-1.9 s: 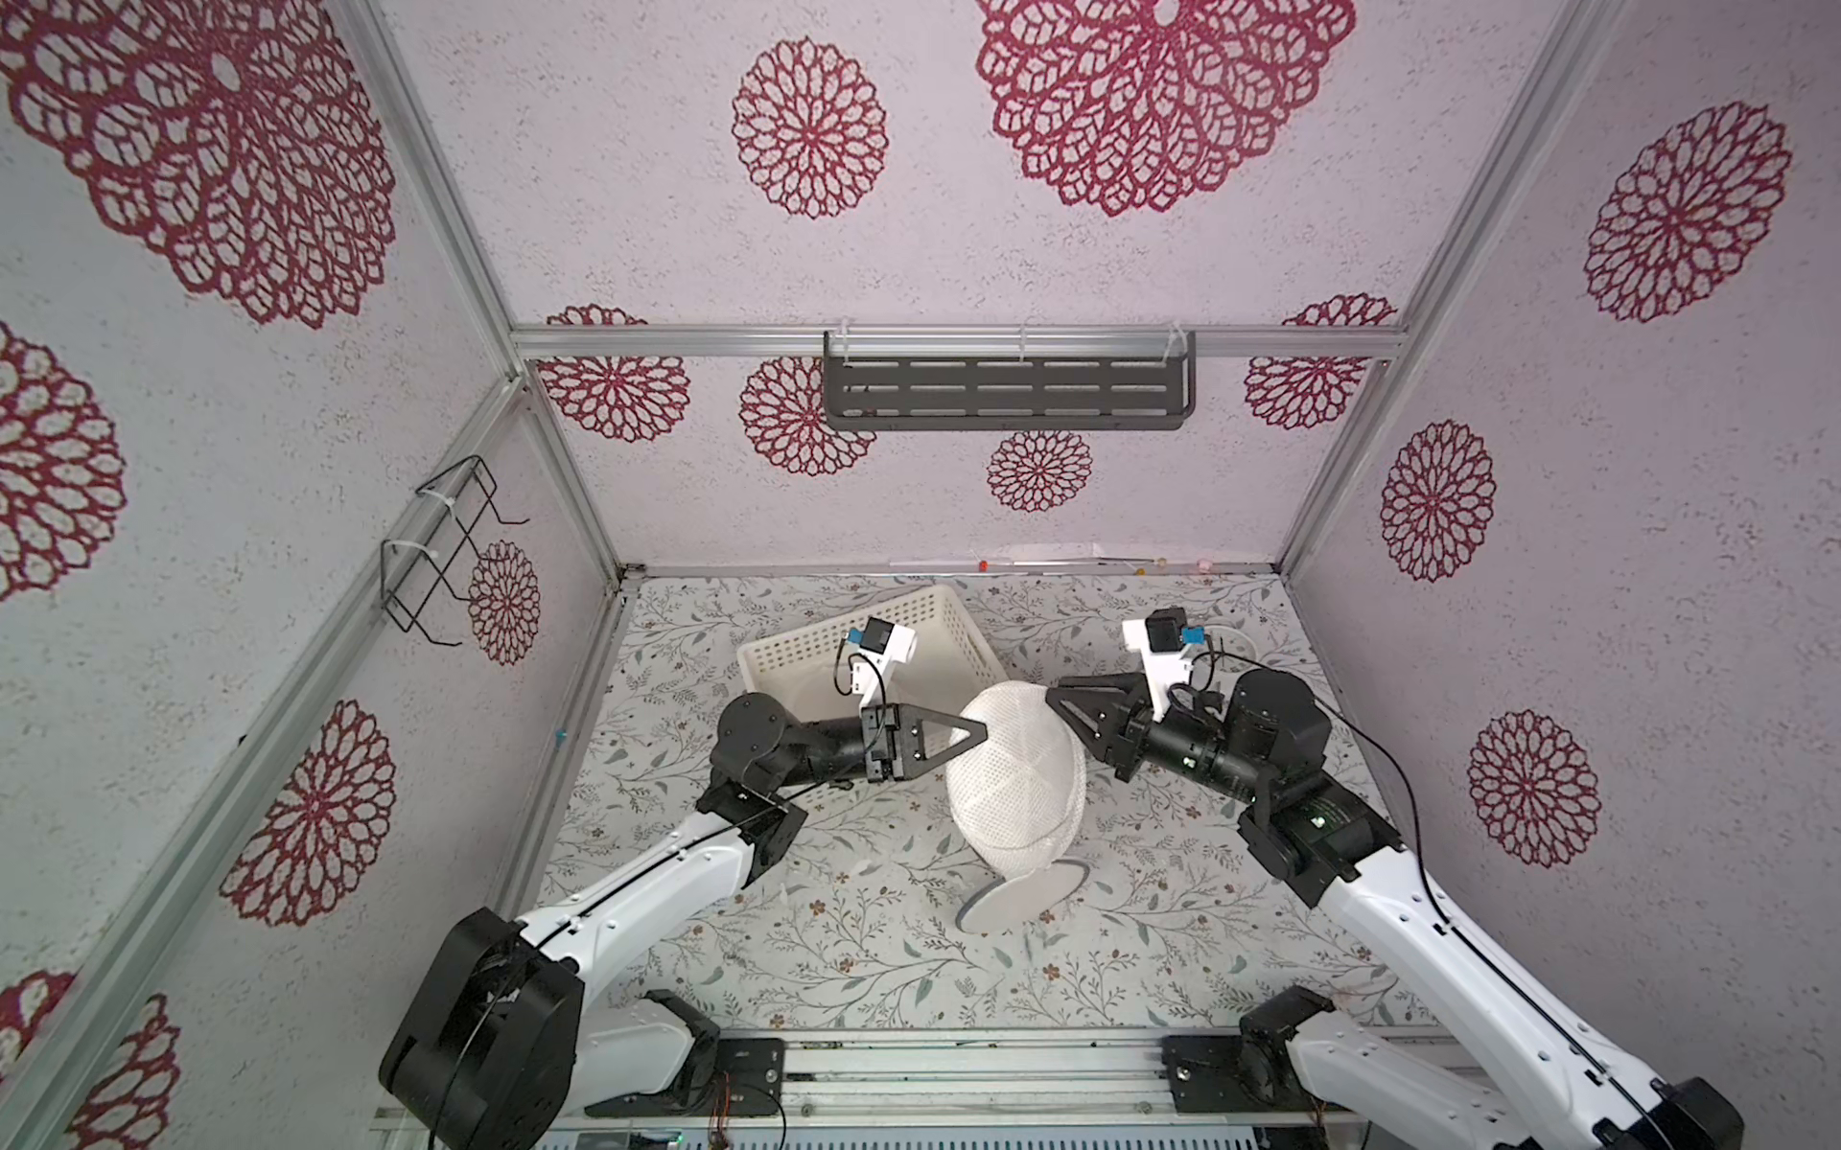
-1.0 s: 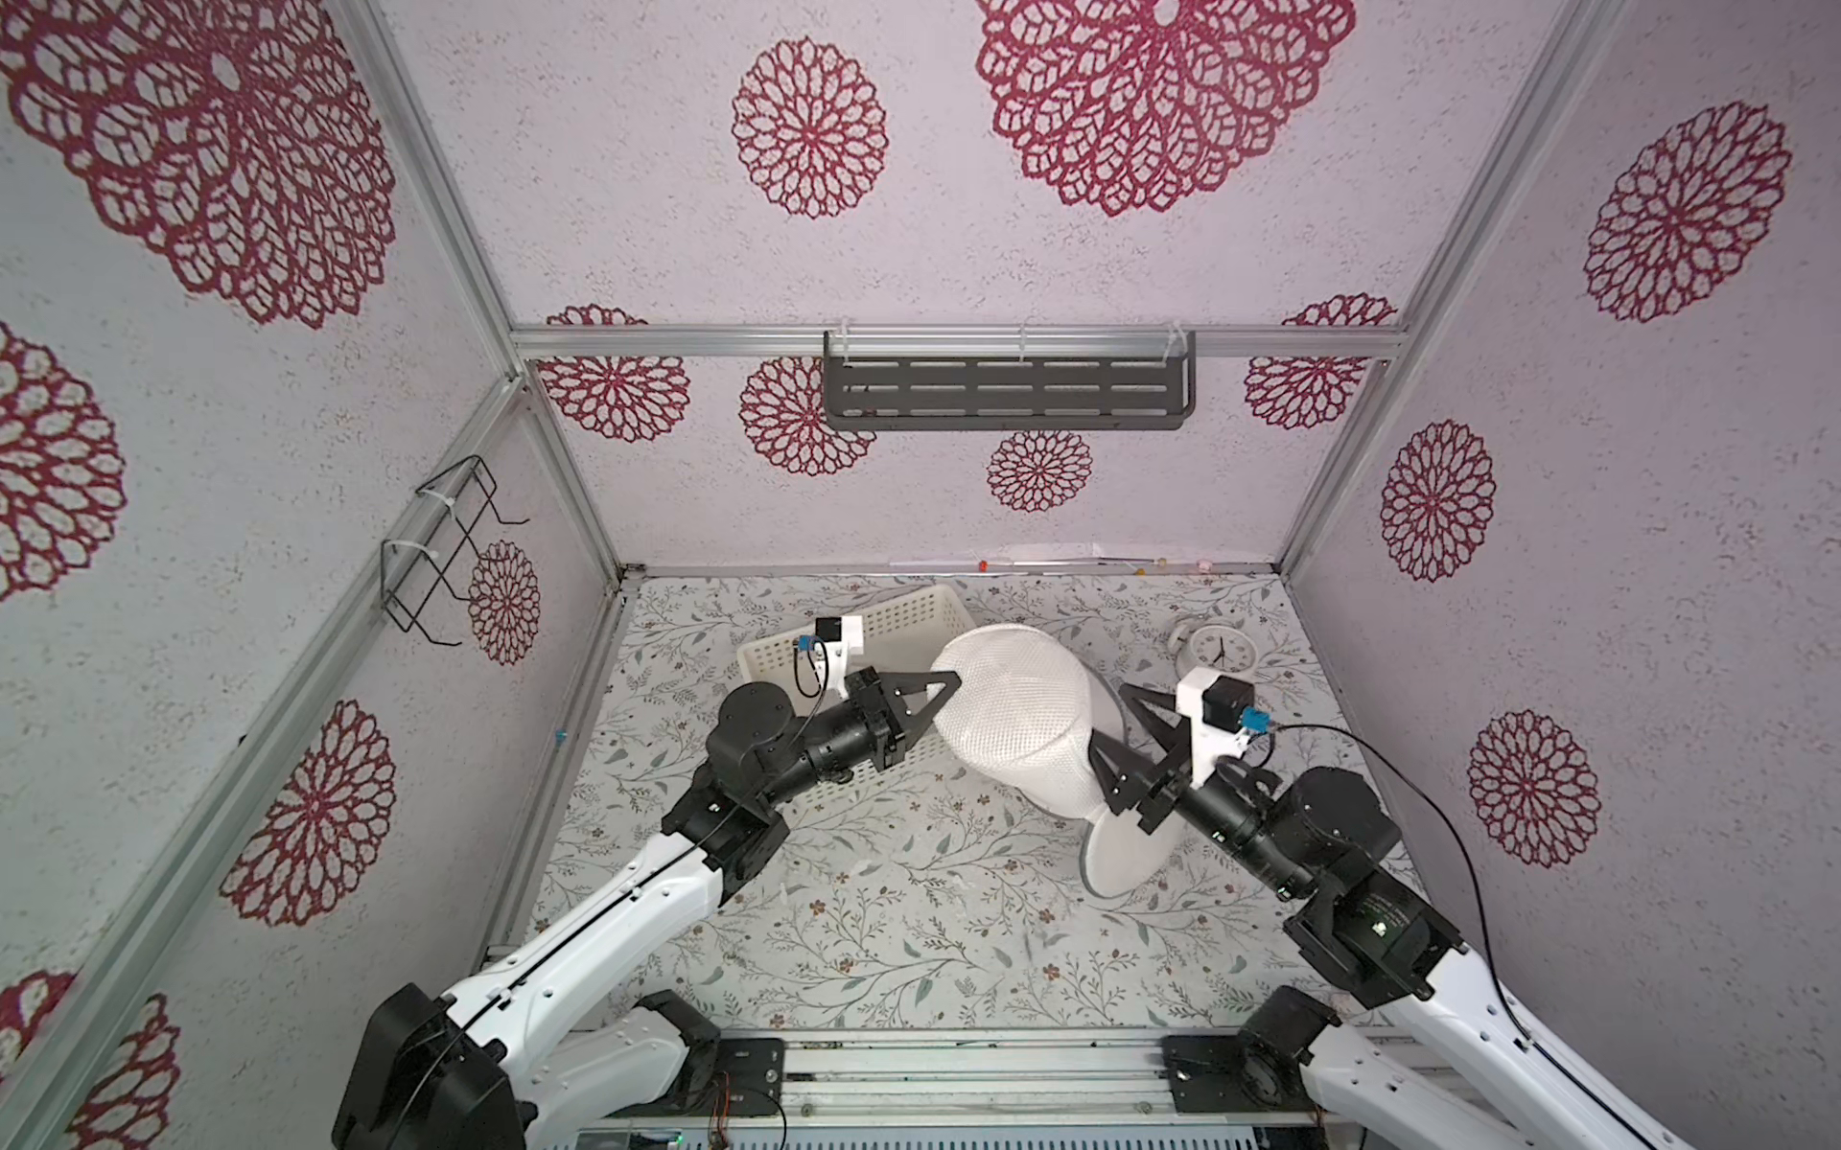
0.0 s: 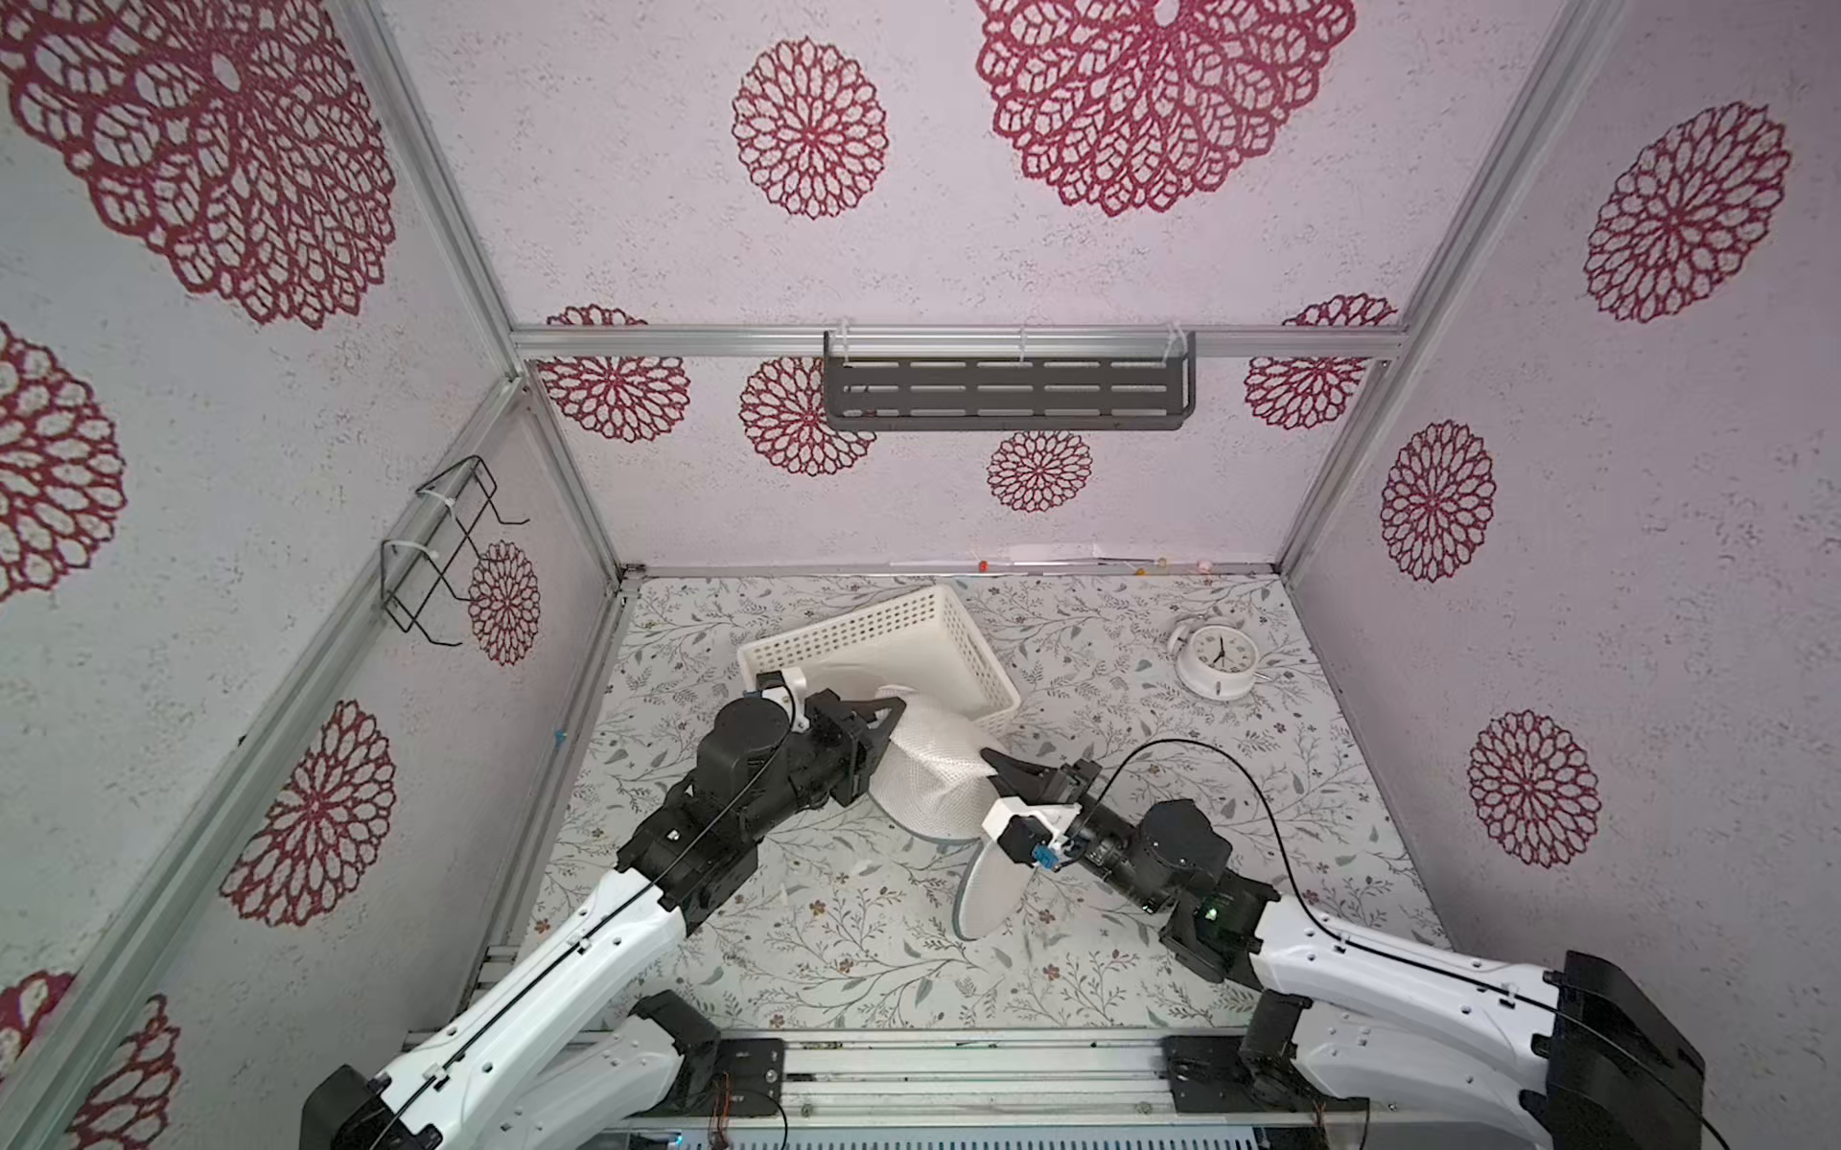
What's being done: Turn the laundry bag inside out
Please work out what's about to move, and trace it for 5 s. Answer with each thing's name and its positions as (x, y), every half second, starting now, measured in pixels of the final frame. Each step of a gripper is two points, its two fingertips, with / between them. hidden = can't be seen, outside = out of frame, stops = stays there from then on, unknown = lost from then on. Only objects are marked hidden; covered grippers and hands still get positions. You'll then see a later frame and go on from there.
white mesh laundry bag with gray zipper: (949, 788) (955, 797) (981, 794) (994, 799) (983, 808) (967, 804) (960, 794) (961, 809) (974, 822) stops
robot's left gripper: (905, 703)/(906, 701) (903, 708)/(903, 706) (812, 686)/(843, 645) (919, 781)/(959, 803) (948, 817)/(990, 868) (975, 829)/(999, 869) (989, 823)/(993, 830) (985, 813)/(987, 814) (994, 805)/(995, 806) (1004, 805)/(1005, 806) (1011, 818)/(1012, 819)
robot's right gripper: (982, 804)/(1008, 752) (978, 761)/(981, 755) (1009, 760)/(1012, 757) (1044, 748)/(1048, 746) (1023, 753)/(1027, 751) (997, 746)/(1000, 743) (987, 737)/(990, 735) (1041, 756)/(1079, 741) (1040, 822)/(1049, 819) (1030, 810)/(1032, 809) (1029, 807)/(1031, 807)

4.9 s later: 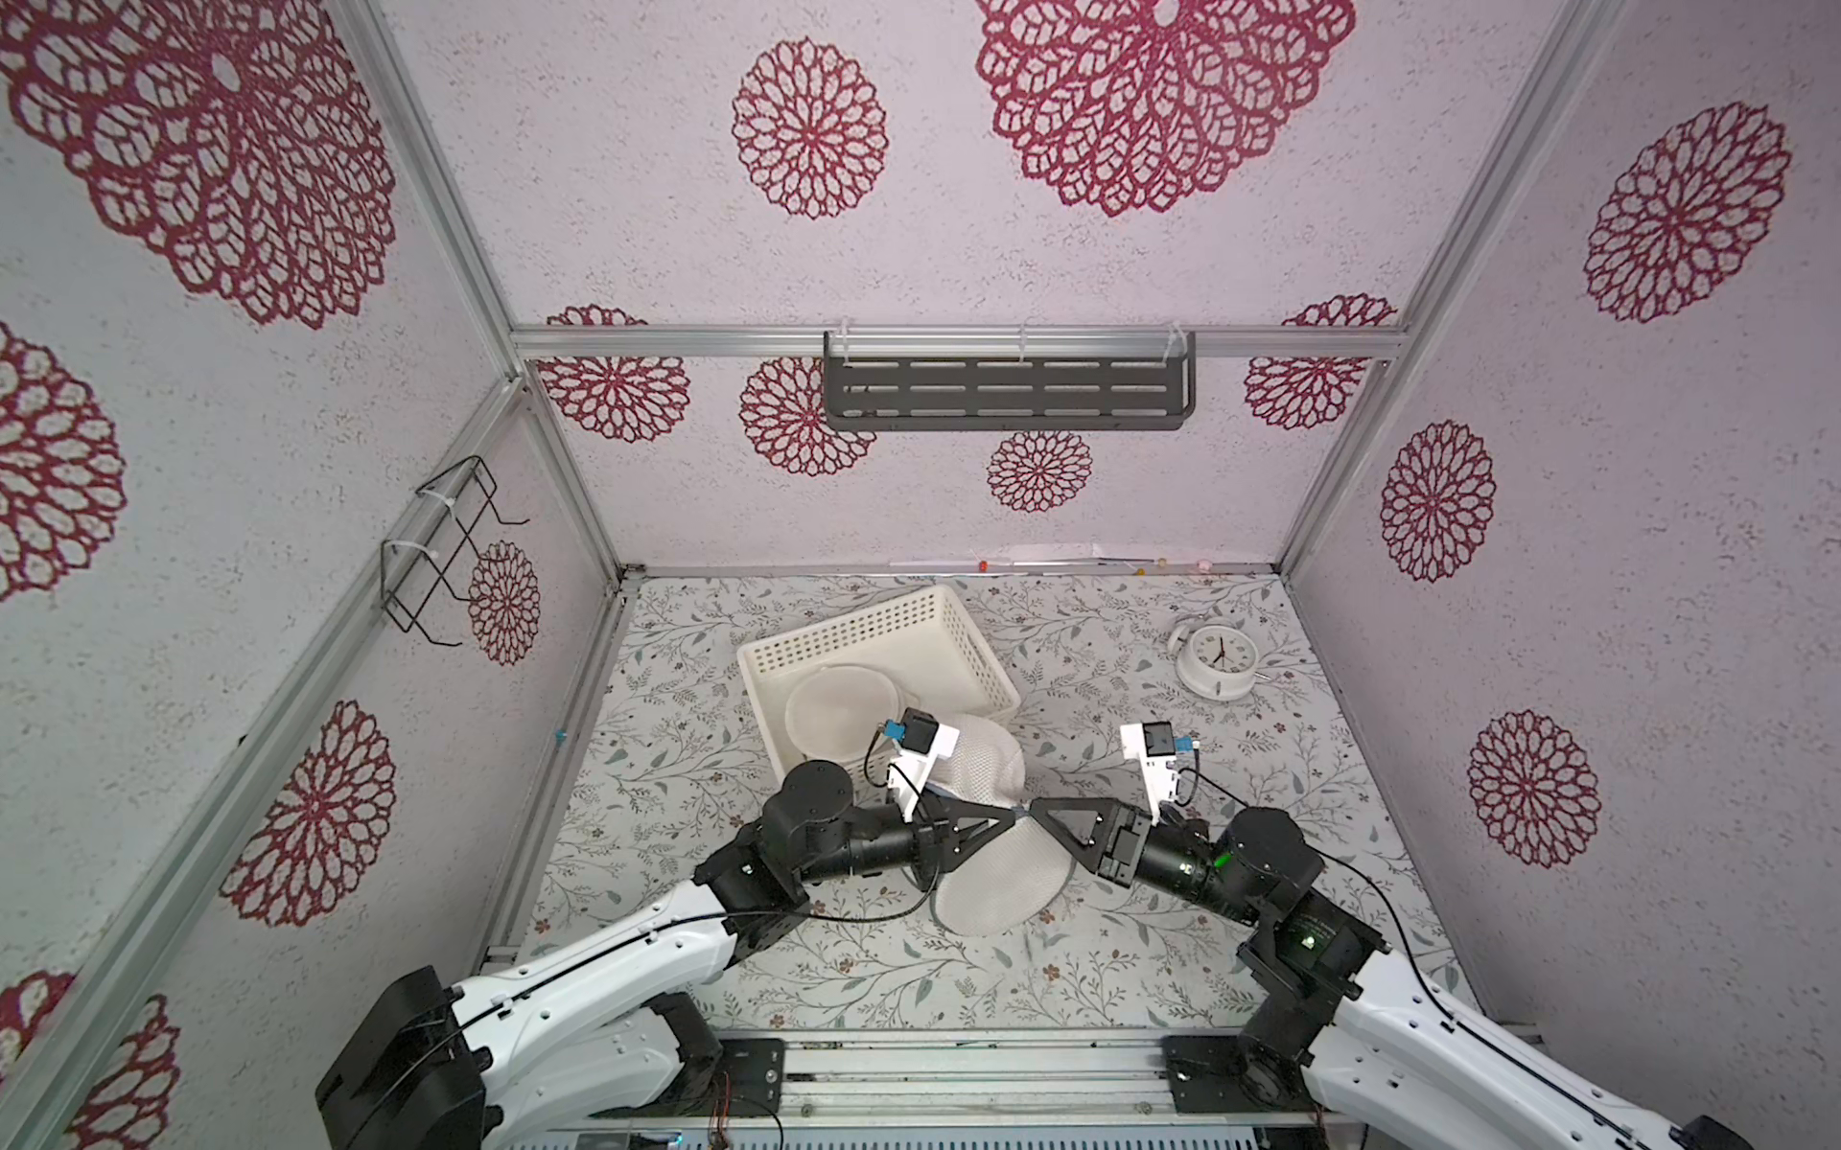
white mesh laundry bag with gray zipper: (987, 822) (987, 819) (984, 816) (981, 806) (1008, 811) (1031, 817) (1016, 822) (1027, 823) (1025, 829) (998, 820) (998, 829)
robot's left gripper: (1011, 818)/(1012, 819) (1011, 817)/(1012, 819) (998, 805)/(999, 807) (959, 785)/(979, 800) (896, 824)/(943, 840) (943, 762)/(987, 823) (986, 789)/(1011, 833) (1009, 800)/(1010, 801) (977, 815)/(980, 818) (955, 768)/(996, 814) (980, 777)/(1024, 821)
robot's right gripper: (1030, 807)/(1032, 806) (1027, 806)/(1029, 806) (1046, 800)/(1047, 801) (1060, 801)/(1060, 801) (1067, 767)/(1068, 768) (1040, 791)/(1042, 791) (1027, 794)/(1028, 794) (1034, 785)/(1034, 784) (1092, 802)/(1093, 802) (1047, 781)/(1048, 781) (1011, 787)/(1013, 786)

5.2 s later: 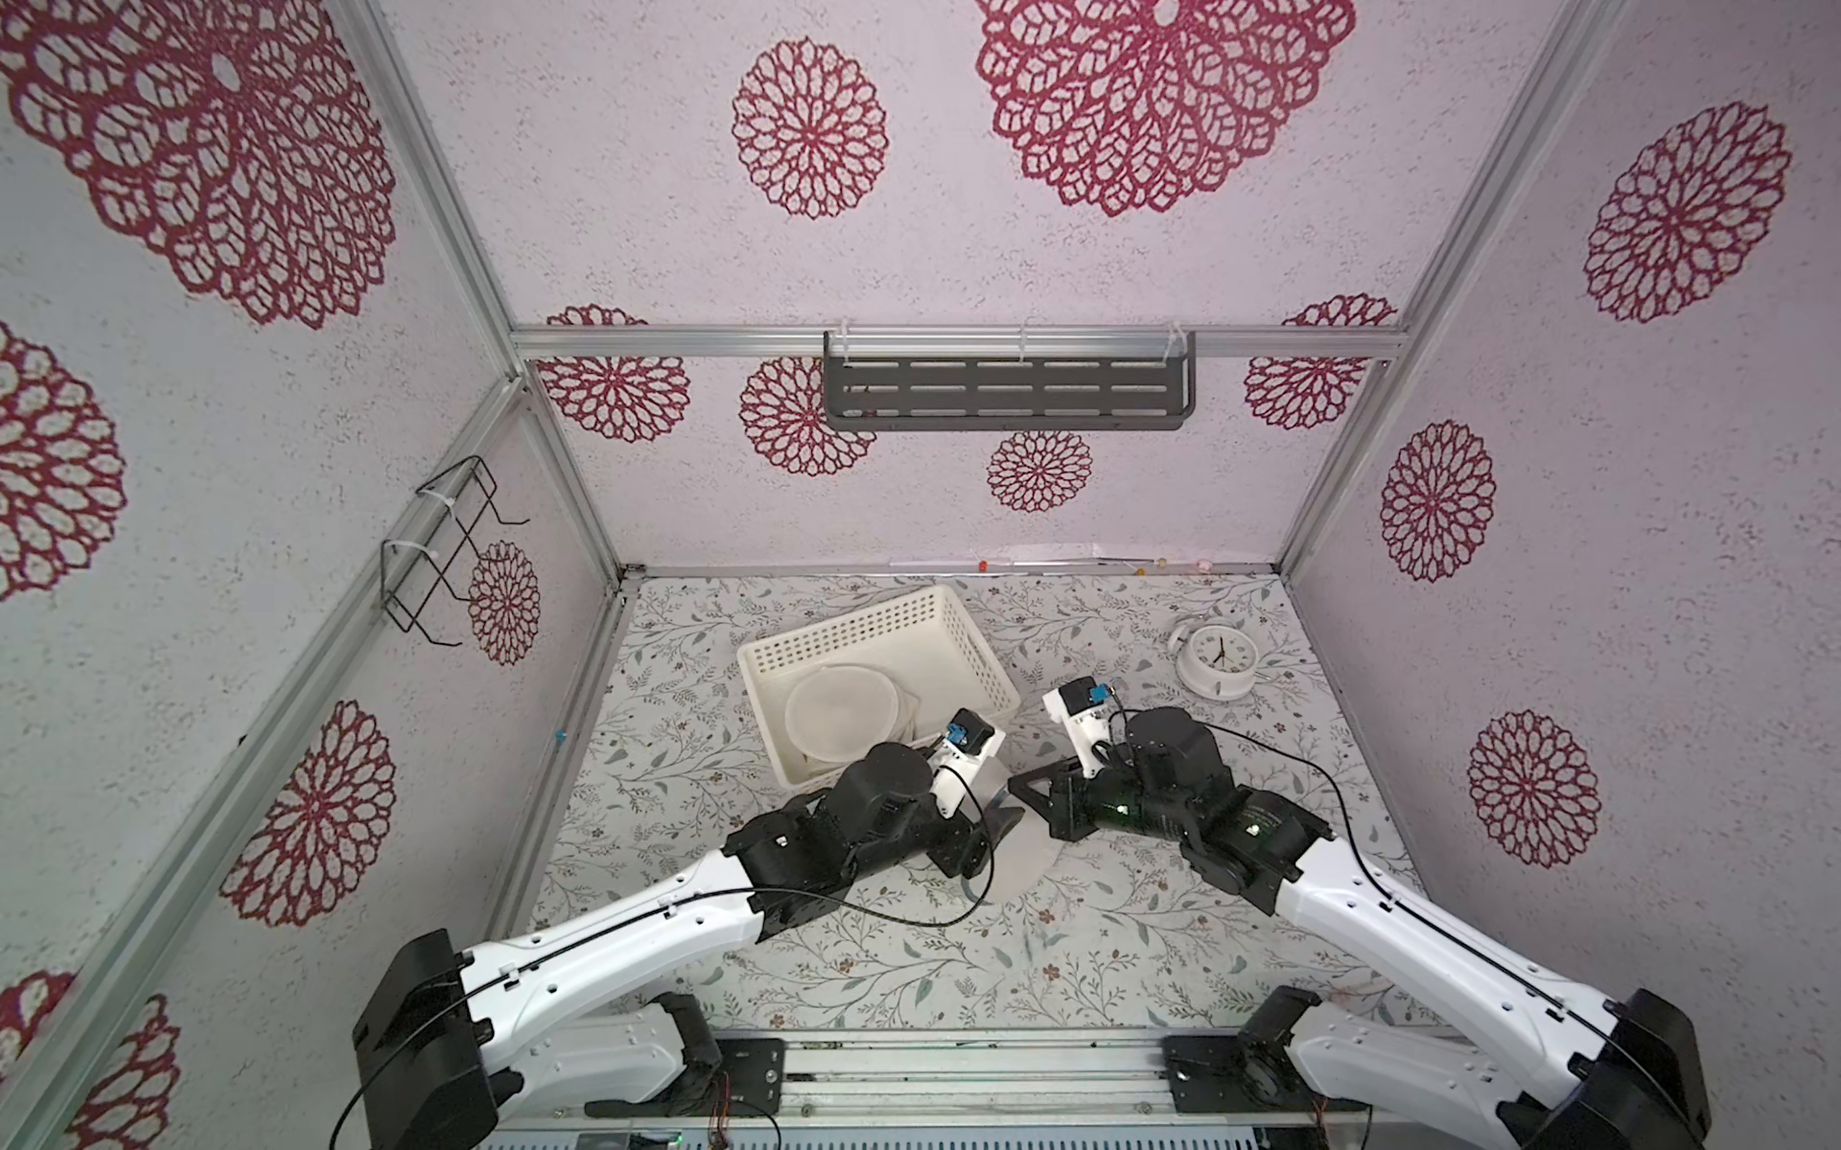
white mesh laundry bag with gray zipper: (1001, 834) (1003, 842) (1004, 832) (1024, 791) (1024, 791) (1005, 826) (1006, 823) (1001, 829) (997, 817) (991, 801) (1000, 791)
robot's left gripper: (973, 772)/(1019, 814) (979, 806)/(989, 816) (965, 814)/(967, 815) (942, 801)/(982, 833) (933, 777)/(986, 822) (935, 786)/(984, 832) (947, 803)/(988, 852) (966, 801)/(984, 818) (975, 811)/(976, 813) (970, 804)/(972, 806) (977, 785)/(979, 786)
robot's right gripper: (1010, 785)/(1012, 785) (1005, 789)/(1007, 788) (1068, 775)/(1069, 775) (1060, 758)/(1061, 758) (1014, 784)/(1015, 783) (1007, 784)/(1009, 783) (1011, 784)/(1012, 783) (1002, 788)/(1003, 787) (1059, 785)/(1061, 785) (1074, 809)/(1075, 808) (1071, 803)/(1105, 800)

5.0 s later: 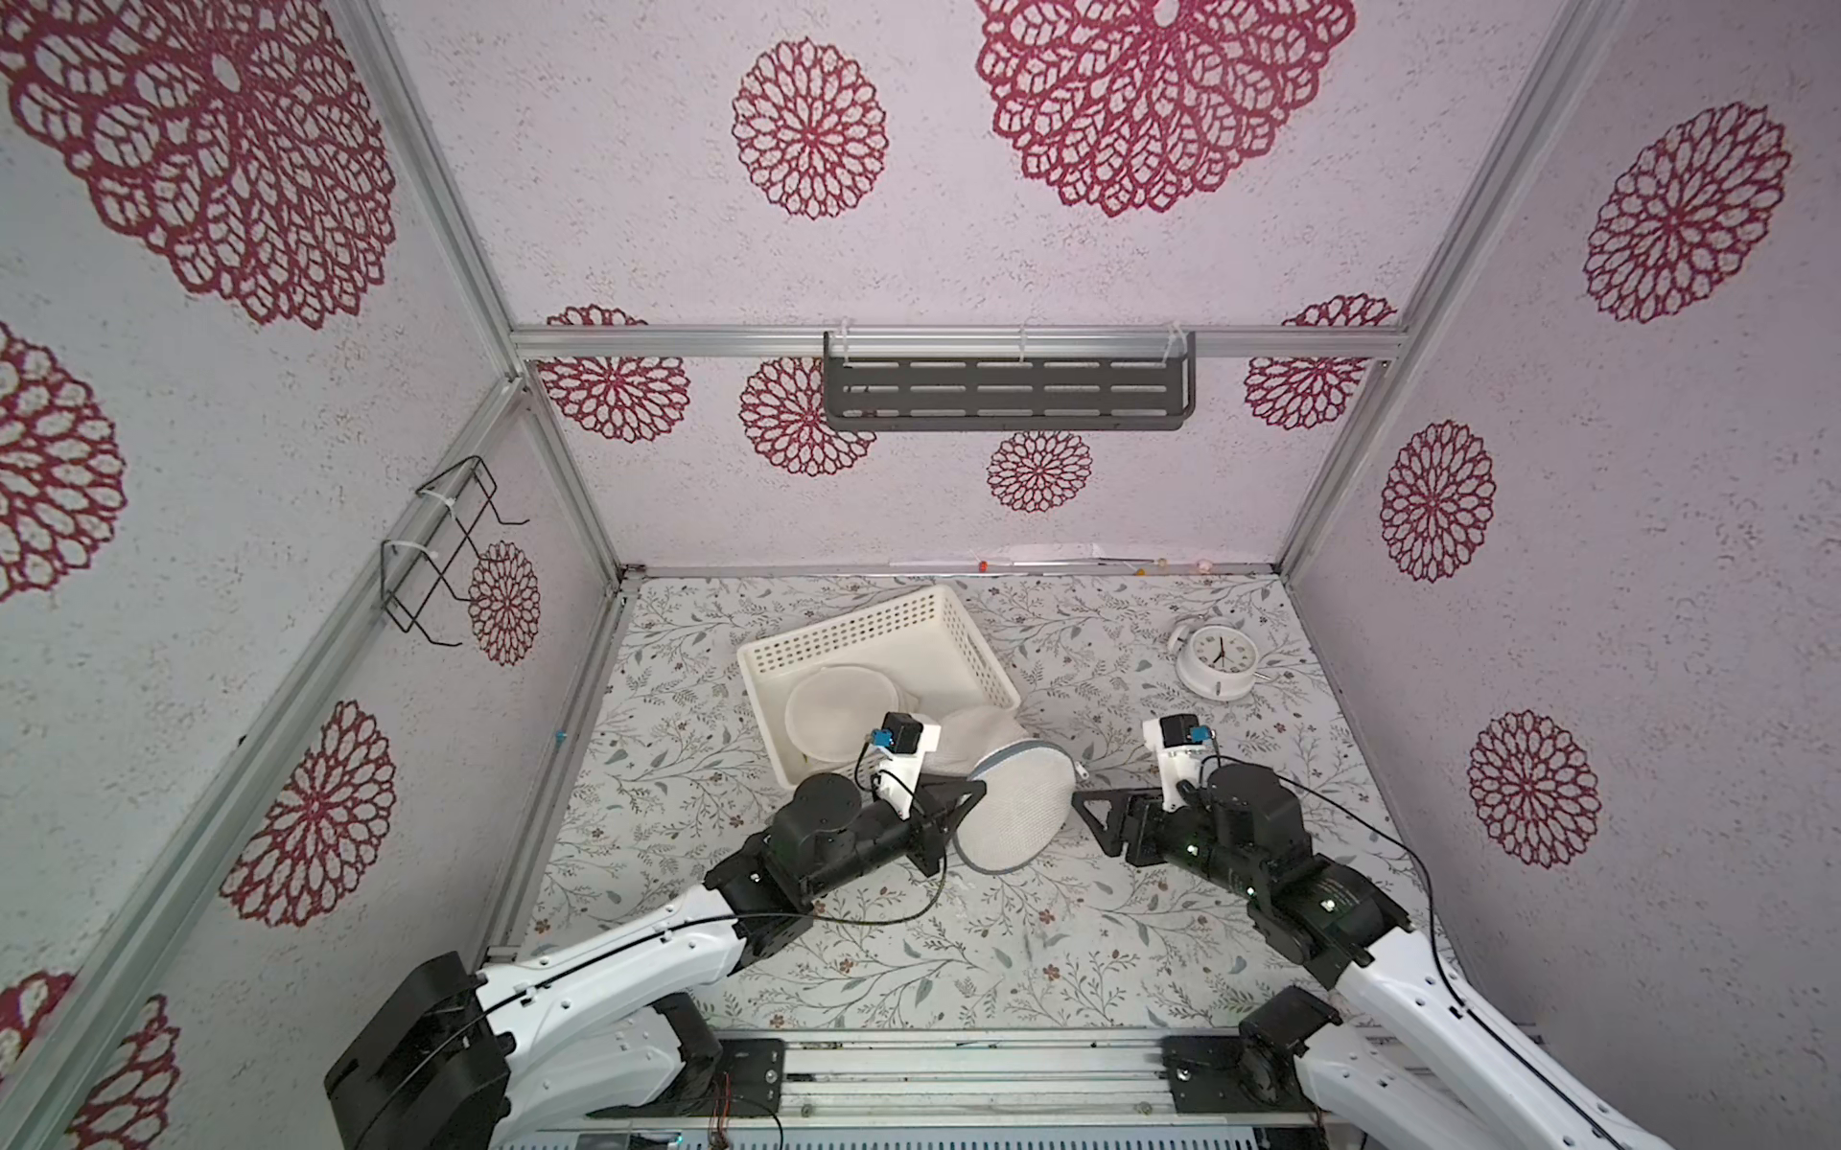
white mesh laundry bag with gray zipper: (1001, 791) (1033, 787) (1049, 788) (1064, 804) (1084, 823) stops
white mesh laundry bag with cream trim: (846, 713) (846, 713) (846, 713) (846, 713) (846, 713) (846, 713) (847, 710) (897, 689) (960, 653) (965, 617) (969, 582)
robot's left gripper: (980, 785)/(981, 786) (1001, 764)/(1003, 765) (989, 768)/(1004, 768) (882, 731)/(935, 727) (734, 751)/(798, 714) (706, 785)/(760, 743) (732, 795)/(777, 764) (759, 783)/(788, 765) (773, 740)/(782, 736) (760, 704)/(793, 692) (732, 622)/(809, 618)
robot's right gripper: (1074, 799)/(1110, 797) (1074, 816)/(1110, 818) (1084, 795)/(1084, 796) (1090, 811)/(1091, 812) (1122, 774)/(1158, 791) (898, 689)/(934, 683) (872, 689)/(873, 689) (923, 641)/(927, 641) (1063, 657)/(1066, 657) (1130, 664)/(1133, 664) (1086, 562)/(1088, 562)

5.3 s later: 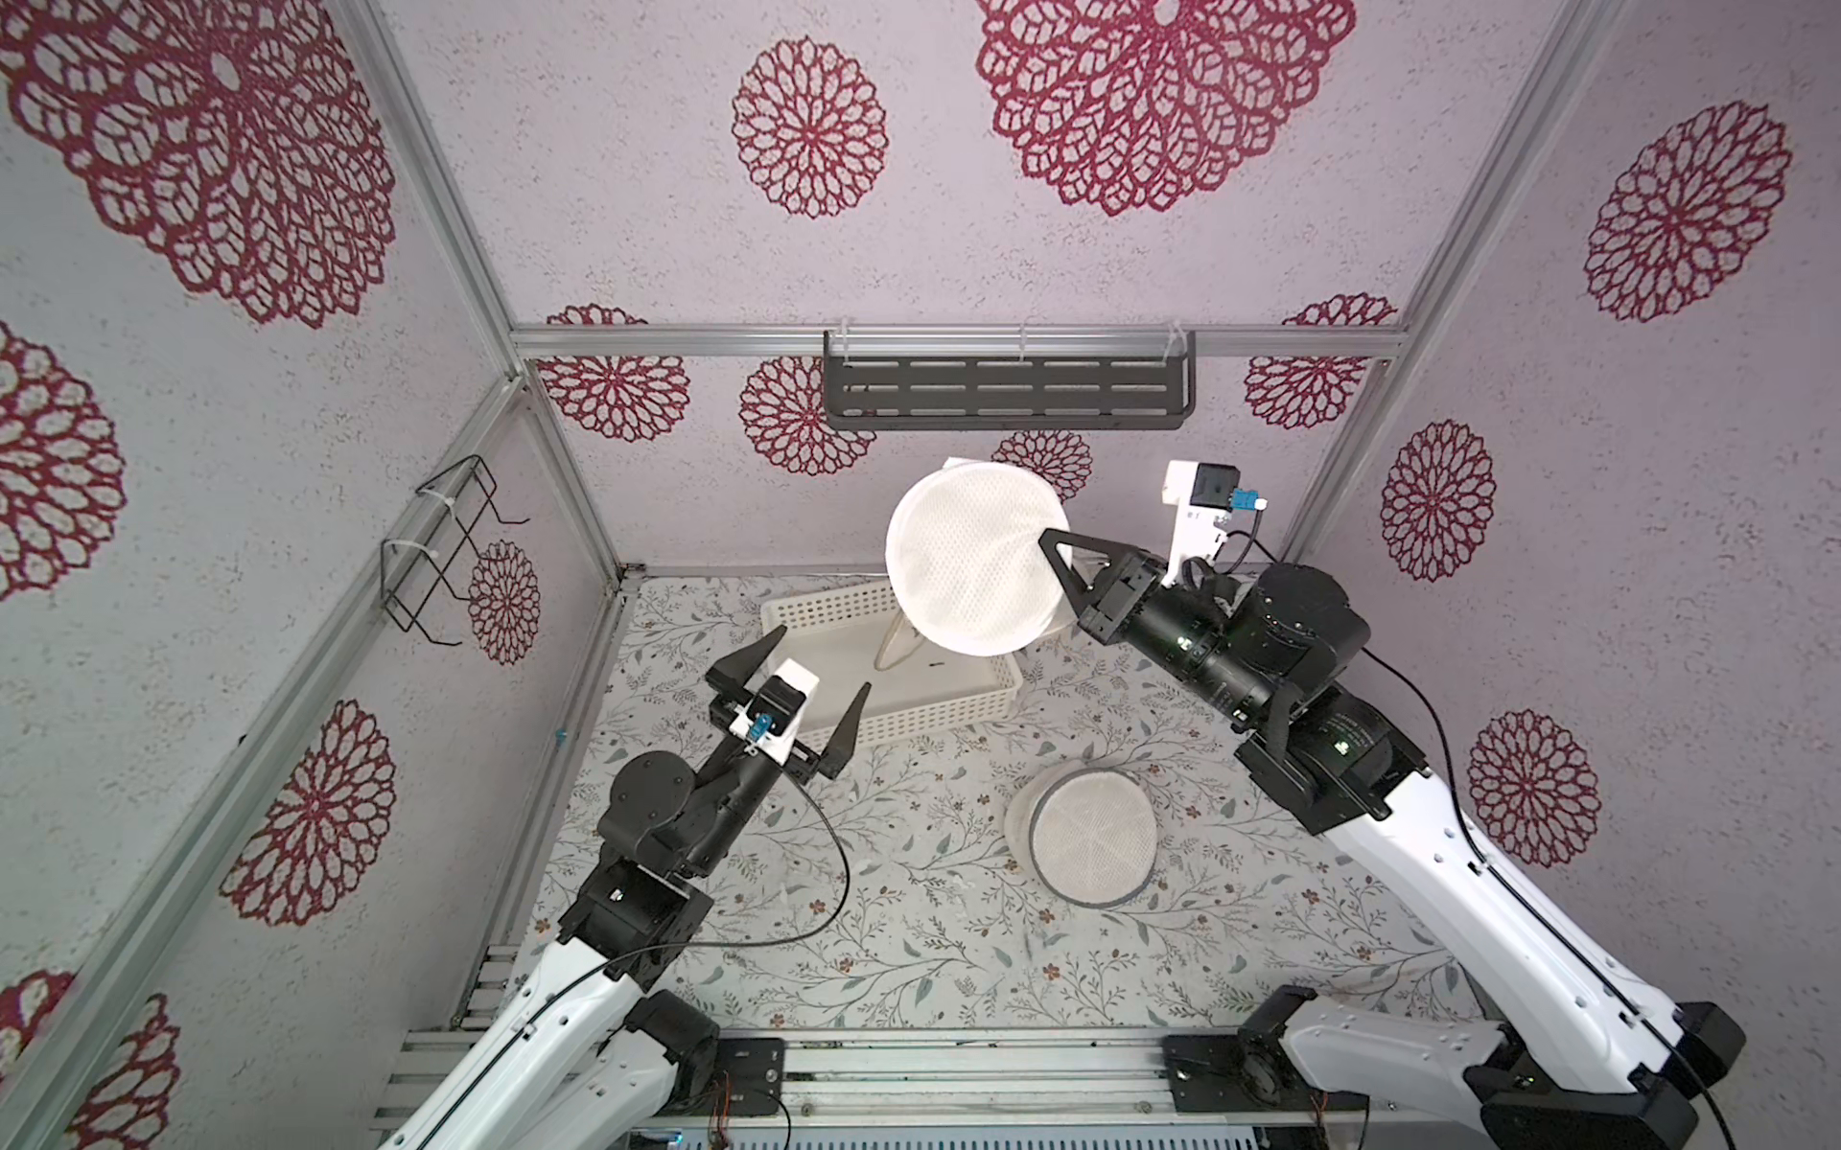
white mesh laundry bag with cream trim: (972, 561) (944, 676) (932, 696) (940, 711) (951, 733) (955, 763) (935, 822) (935, 845) (932, 848) (941, 805) (950, 745)
robot's left gripper: (784, 630)/(865, 684) (875, 690)/(914, 775) (901, 704)/(916, 754) (903, 692)/(904, 694) (877, 681)/(878, 683) (888, 714)/(890, 716) (896, 776)/(897, 778) (899, 802)/(899, 804) (896, 765)/(898, 807) (828, 671)/(882, 757) (930, 720)/(977, 793)
robot's right gripper: (1047, 535)/(1049, 535) (988, 657)/(990, 658) (978, 663)/(980, 664) (978, 644)/(1011, 650) (1026, 803)/(1076, 732) (1015, 768)/(1063, 708) (984, 772)/(1014, 711) (966, 787)/(973, 758) (964, 790)/(965, 785) (992, 761)/(995, 758) (999, 720)/(1002, 718)

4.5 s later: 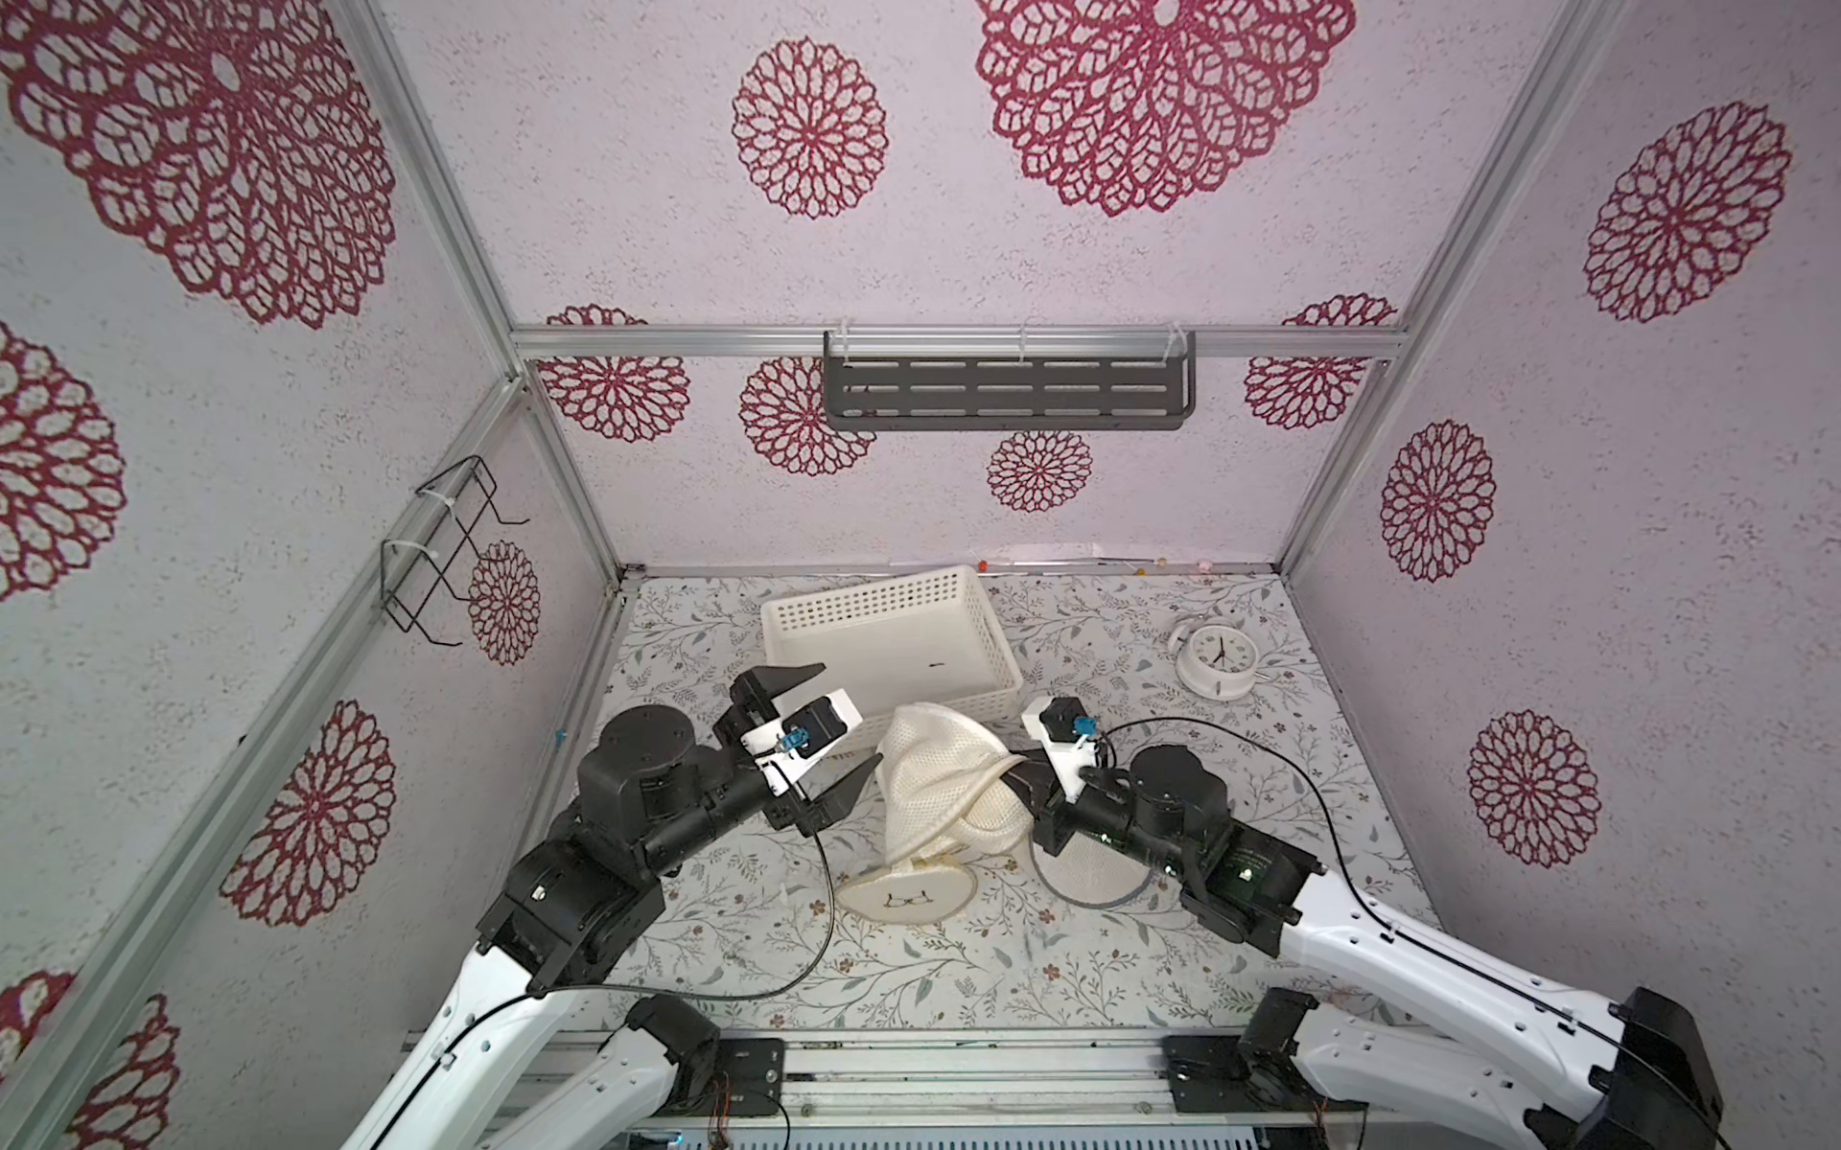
white mesh laundry bag with cream trim: (941, 805) (950, 745) (956, 751) (960, 752) (961, 747) (958, 753) (932, 785) (962, 811) (975, 828) (972, 809) (969, 790)
robot's left gripper: (828, 671)/(882, 757) (930, 720)/(977, 794) (921, 697)/(969, 757) (906, 694)/(958, 753) (909, 696)/(946, 736) (941, 712)/(943, 713) (903, 681)/(919, 698) (894, 694)/(932, 736) (895, 713)/(933, 761) (881, 732)/(916, 773) (838, 700)/(885, 750)
robot's right gripper: (992, 761)/(995, 758) (999, 720)/(1002, 718) (1009, 725)/(1012, 723) (1016, 718)/(1019, 717) (1010, 716)/(1014, 714) (1009, 724)/(1012, 722) (966, 769)/(968, 765) (1005, 811)/(1007, 807) (1023, 809)/(1025, 804) (1041, 745)/(1043, 741) (1041, 700)/(1043, 697)

